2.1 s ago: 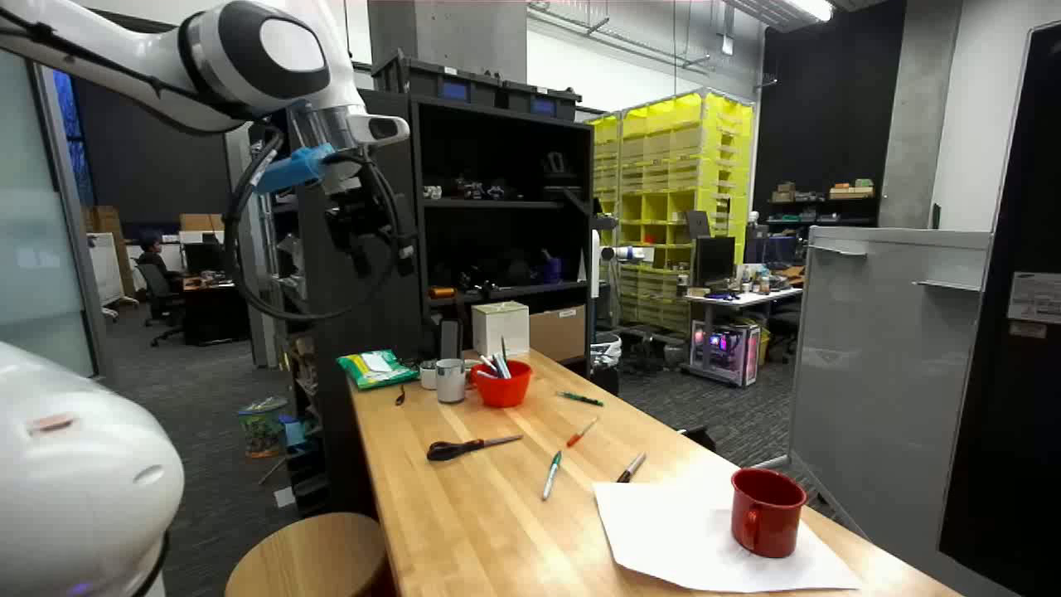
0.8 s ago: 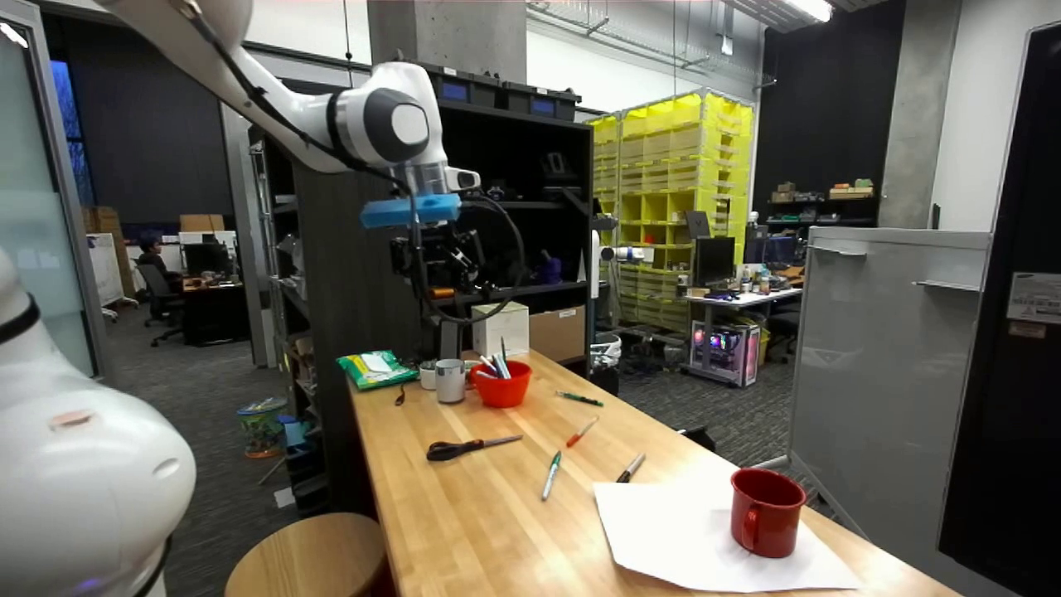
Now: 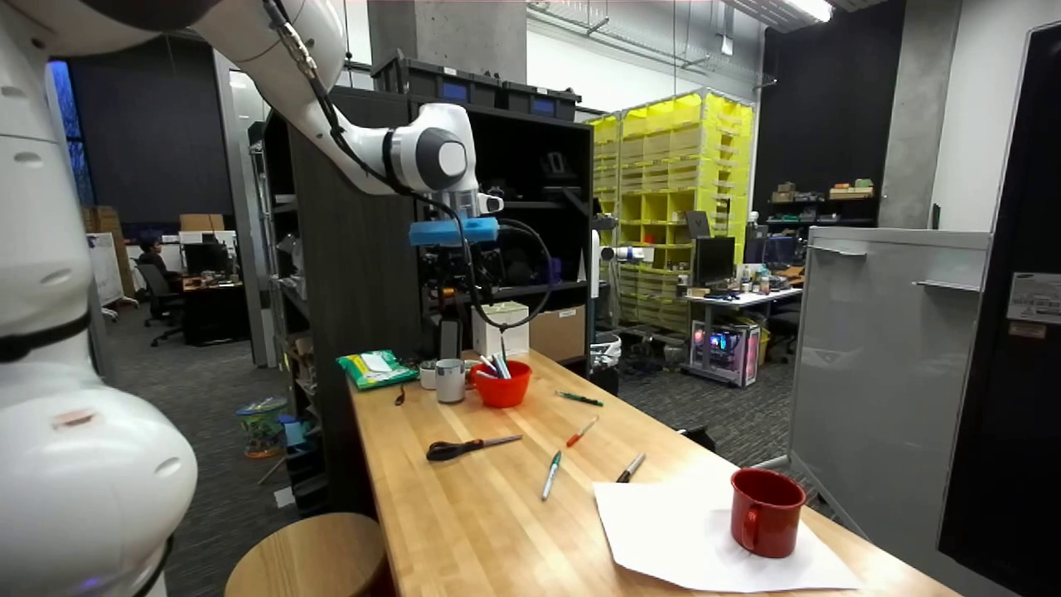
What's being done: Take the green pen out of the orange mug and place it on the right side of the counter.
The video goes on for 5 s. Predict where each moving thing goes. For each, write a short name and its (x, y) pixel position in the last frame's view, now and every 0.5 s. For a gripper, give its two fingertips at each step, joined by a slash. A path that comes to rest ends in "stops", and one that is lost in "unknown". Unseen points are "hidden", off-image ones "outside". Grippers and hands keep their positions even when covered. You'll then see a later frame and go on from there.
gripper: (491, 306)/(446, 308) (505, 313)/(466, 315) (501, 344)/(465, 343) (521, 340)/(486, 339) (527, 338)/(492, 336) (528, 344)/(494, 341) (524, 345)/(491, 340) (520, 349)/(489, 343) (511, 351)/(498, 348) (505, 346)/(502, 346) (506, 333)/(503, 333)

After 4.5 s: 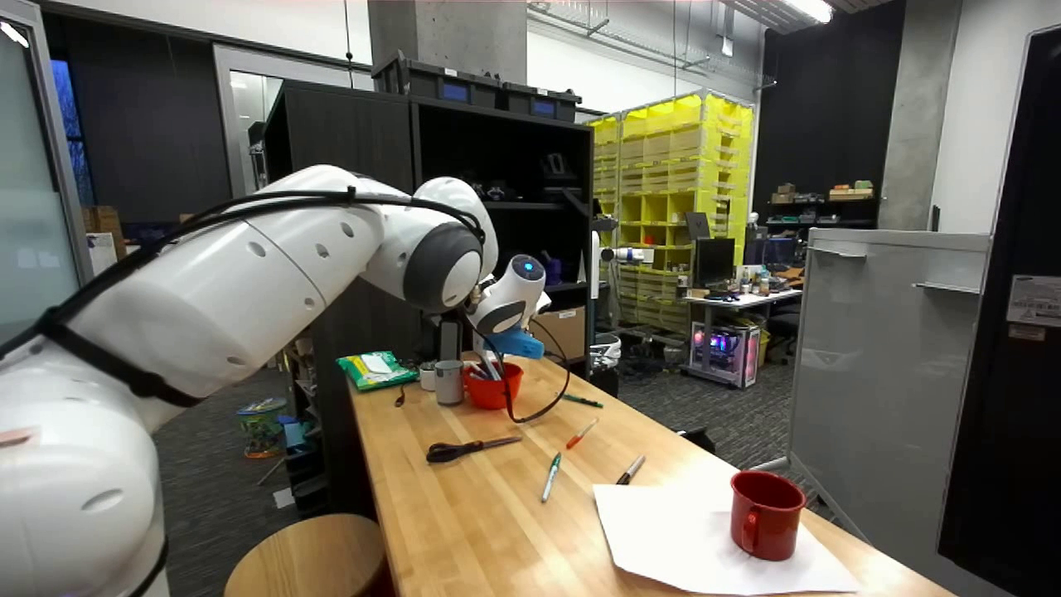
green pen: (501, 363) (502, 352) (505, 340) (508, 347) (496, 386) (492, 423) (487, 460) (490, 509) (504, 552) (533, 566) (551, 570)
gripper: (505, 347)/(502, 346) (506, 334)/(503, 334) (508, 315)/(504, 315) (520, 319)/(516, 319) (506, 362)/(501, 362) (488, 391)/(483, 390) (510, 432)/(505, 431) (525, 489)/(519, 487) (539, 530)/(533, 527) (559, 544)/(553, 542) (576, 546)/(560, 540)

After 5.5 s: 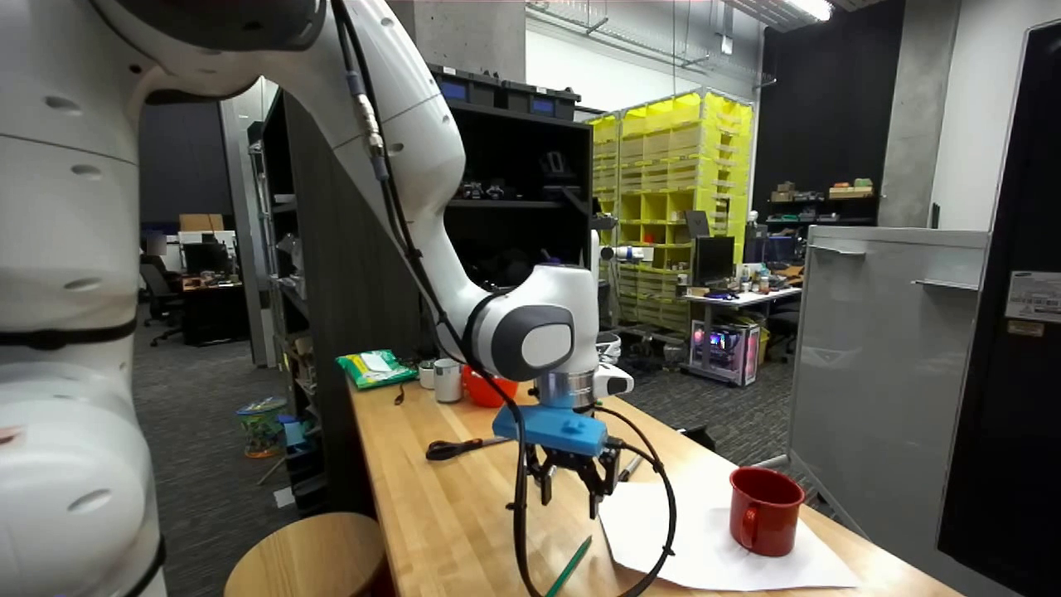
green pen: (567, 570) (590, 575) (599, 584) stops
gripper: (593, 517)/(550, 505) (555, 416)/(508, 408) (520, 370)/(485, 360) (526, 394)/(496, 382) (526, 405)/(498, 391) (551, 431)/(515, 417) (597, 475)/(548, 460) (620, 518)/(565, 496) (632, 572)/(573, 539) outside/(557, 582) (568, 595)/(552, 585)

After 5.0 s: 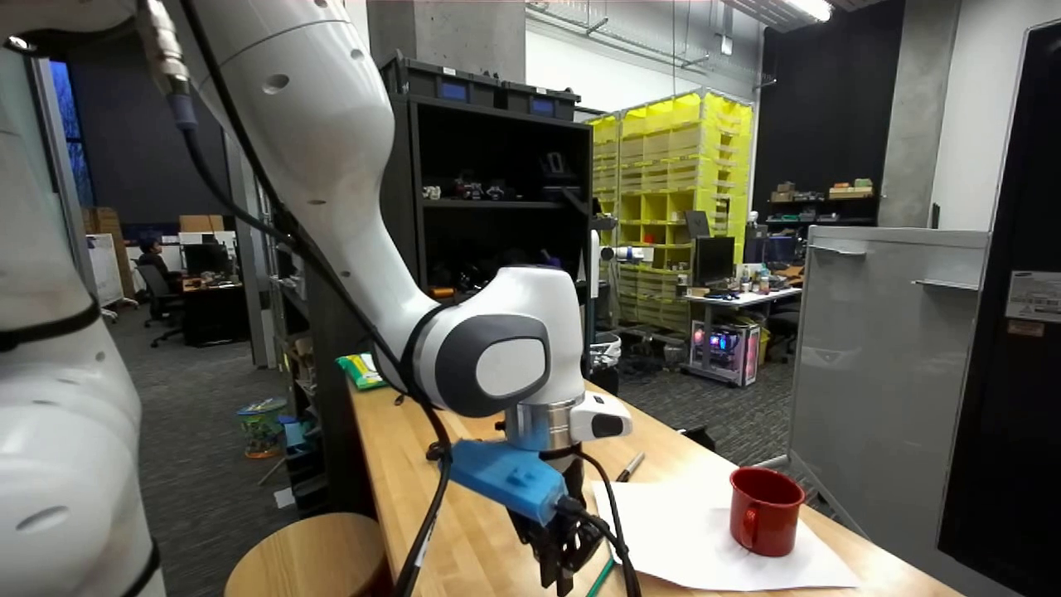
gripper: (568, 595)/(552, 585) (548, 577)/(547, 577) (541, 581)/(541, 581) outside/(533, 595) outside outside outside outside outside outside outside

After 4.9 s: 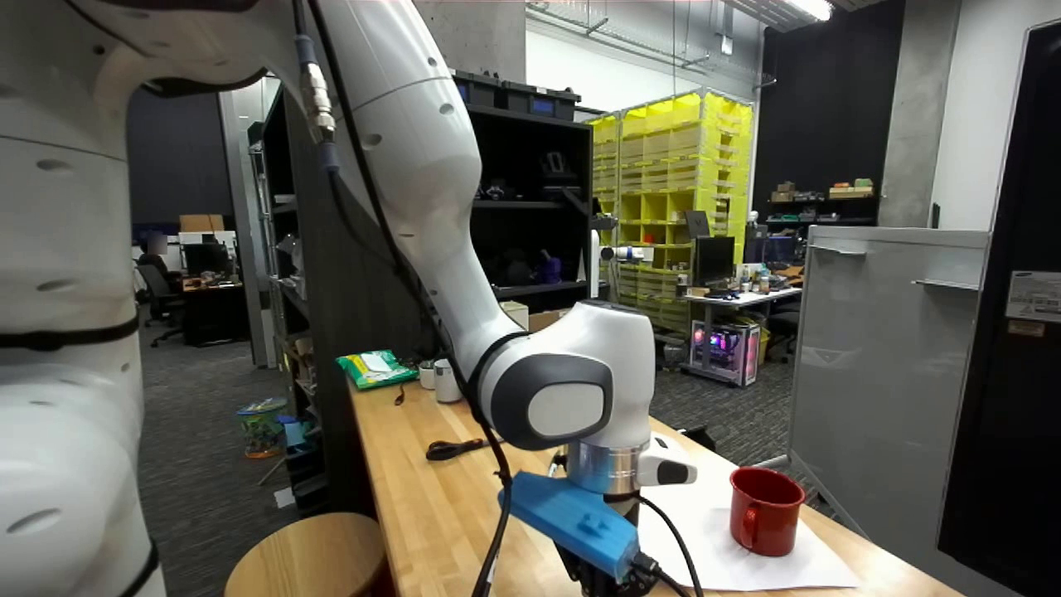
green pen: hidden hidden hidden (628, 587) (627, 588) (627, 591) (627, 592) (627, 592) hidden hidden (566, 588)
gripper: outside outside outside (645, 582)/(644, 581) (640, 585)/(639, 585) outside outside outside (625, 595)/(625, 595) (604, 595)/(604, 595) (580, 590)/(580, 589)

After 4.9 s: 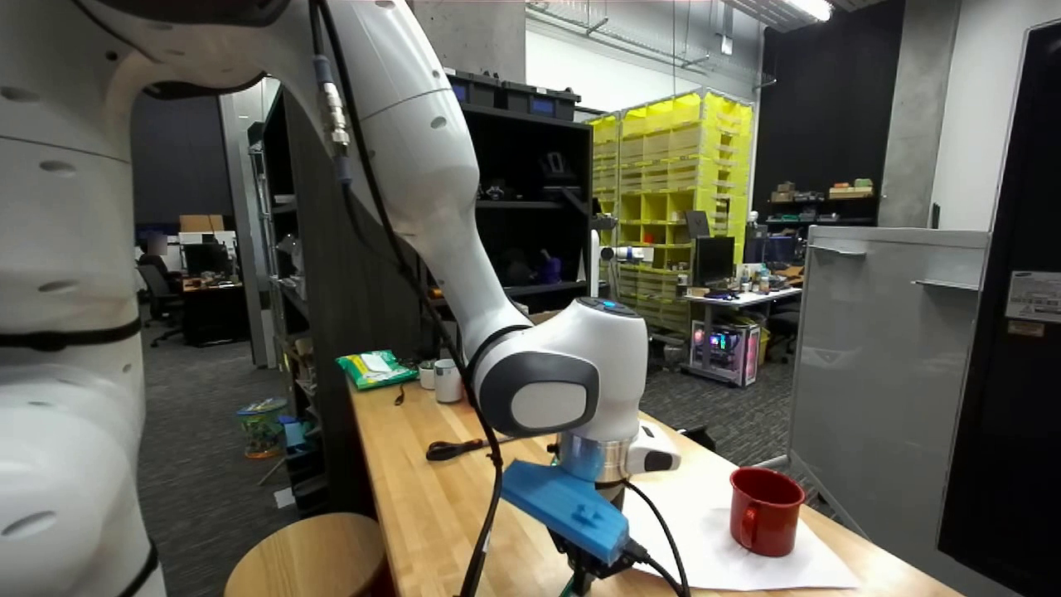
green pen: (569, 589) (550, 587) (538, 584) (530, 579) (533, 572) stops
gripper: (583, 591)/(583, 590) (566, 587)/(565, 587) (554, 583)/(553, 582) (547, 581)/(546, 580) (551, 572)/(550, 571) (540, 527)/(539, 527) (523, 512)/(522, 512) (512, 521)/(512, 521) (501, 547)/(501, 547) (490, 577)/(489, 576) (491, 578)/(490, 577)

